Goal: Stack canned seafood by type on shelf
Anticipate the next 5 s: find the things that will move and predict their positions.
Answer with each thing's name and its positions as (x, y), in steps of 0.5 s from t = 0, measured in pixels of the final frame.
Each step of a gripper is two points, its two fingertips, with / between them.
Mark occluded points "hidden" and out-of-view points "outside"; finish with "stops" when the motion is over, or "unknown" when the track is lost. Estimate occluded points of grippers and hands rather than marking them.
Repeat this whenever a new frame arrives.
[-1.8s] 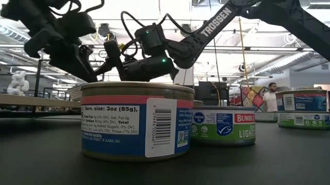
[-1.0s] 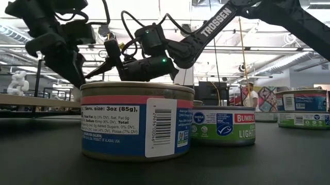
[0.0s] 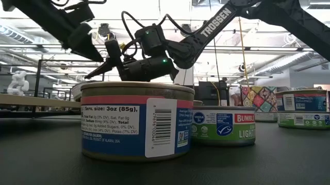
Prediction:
green tuna can: (89, 91) (86, 93) (82, 95) (80, 96) (80, 96) (80, 96) (80, 96) (82, 96) (85, 97) stops
left gripper: (102, 62)/(104, 61) (98, 73)/(101, 72) (95, 84)/(98, 83) (93, 90)/(95, 88) (93, 83)/(96, 82) (96, 72)/(99, 70) (105, 70)/(108, 67) (113, 77)/(117, 74) (113, 83)/(116, 82) (127, 56)/(129, 54) (114, 58)/(117, 57)
right gripper: (84, 77)/(88, 78) (85, 77)/(88, 78) (86, 77)/(89, 78) (87, 76)/(92, 77) (101, 63)/(109, 71) (153, 45)/(163, 57) (210, 35)/(218, 43) (220, 28)/(224, 37) (224, 21)/(226, 24) (223, 19)/(224, 22) (220, 18)/(221, 21)

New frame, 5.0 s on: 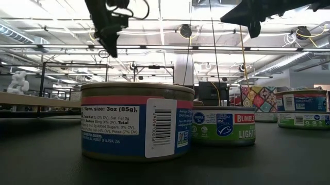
green tuna can: (85, 97) (85, 97) (84, 97) (84, 97) (84, 97) (84, 97) (84, 97) (83, 97) (76, 96) (67, 95) (51, 94)
left gripper: (114, 58)/(117, 57) (110, 65)/(112, 64) (108, 70)/(110, 70) (120, 62)/(122, 61) (125, 63)/(128, 62) (117, 84)/(121, 83) (104, 90)/(108, 89) (90, 90)/(94, 89) (76, 89)/(80, 89) (63, 89)/(67, 88) (45, 90)/(49, 89)
right gripper: (220, 18)/(221, 21) (220, 17)/(221, 20) (220, 16)/(221, 19) (220, 18)/(221, 20) (220, 18)/(222, 21) (220, 19)/(221, 22) (221, 20)/(222, 23) (222, 23)/(223, 27) stops

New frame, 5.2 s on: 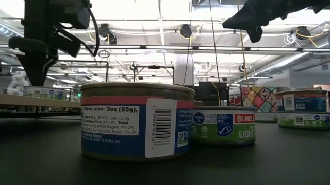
green tuna can: (44, 93) (37, 92) stops
green tuna can: (221, 126) (221, 126) (221, 126) (221, 126) (221, 126) (221, 126) (221, 126) (221, 126) (221, 126) (223, 126) (230, 128)
blue and pink salmon can: (176, 116) (176, 116) (176, 116) (176, 116) (176, 116) (176, 116) (176, 116) (176, 116) (176, 116) (174, 111) (167, 99)
left gripper: (36, 90)/(41, 89) (30, 89)/(35, 89) (40, 81)/(44, 82) (68, 65)/(67, 64) (104, 70)/(90, 68) (140, 76)/(112, 71) (163, 91)/(130, 85) (165, 111)/(139, 105) (163, 116)/(146, 111) (162, 112)/(147, 108) (159, 100)/(142, 96)
right gripper: (222, 24)/(224, 27) (222, 24)/(224, 27) (222, 24)/(224, 27) (222, 24)/(223, 27) (220, 24)/(222, 27) (218, 24)/(220, 28) (217, 22)/(218, 26) (218, 25)/(219, 29) (219, 31)/(221, 34) (217, 22)/(219, 25) (215, 8)/(216, 12)

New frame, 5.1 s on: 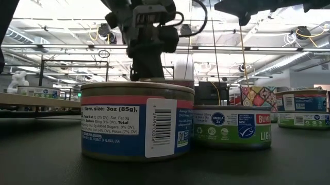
blue and pink salmon can: (166, 96) (152, 36) (100, 25) hidden hidden hidden hidden hidden hidden hidden hidden
left gripper: (159, 98)/(141, 94) (147, 40)/(130, 44) (93, 27)/(99, 40) outside outside outside outside outside outside outside outside
right gripper: (214, 6)/(216, 9) (214, 18)/(216, 21) (205, 18)/(207, 21) (202, 16)/(204, 20) (201, 15)/(203, 19) (200, 14)/(202, 19) (200, 18)/(202, 22) (200, 18)/(202, 22) (199, 14)/(201, 18) (199, 13)/(201, 18) (197, 9)/(199, 14)

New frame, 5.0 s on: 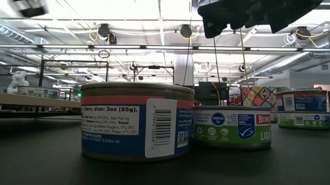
left gripper: outside outside (105, 50)/(80, 40) (96, 81)/(74, 68) (88, 86)/(72, 71) (83, 85)/(76, 75) (78, 85)/(79, 79) (78, 90)/(84, 86) (77, 95)/(87, 90) (81, 97)/(91, 93) (82, 98)/(92, 94)
right gripper: (197, 9)/(199, 14) (195, 11)/(196, 15) (192, 32)/(194, 36) (193, 50)/(195, 52) (195, 53)/(197, 56) (195, 54)/(197, 57) (196, 54)/(198, 58) (197, 57)/(200, 61) (199, 60)/(201, 63) stops

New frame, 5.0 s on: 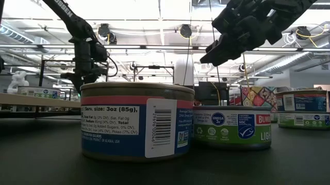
left gripper: (82, 98)/(92, 94) (84, 99)/(93, 95) (88, 97)/(88, 91) (95, 93)/(67, 77) (96, 96)/(67, 80) (97, 98)/(68, 82) (99, 99)/(69, 83) (102, 100)/(72, 84) (106, 95)/(76, 83) (114, 85)/(85, 79) (120, 77)/(91, 74)

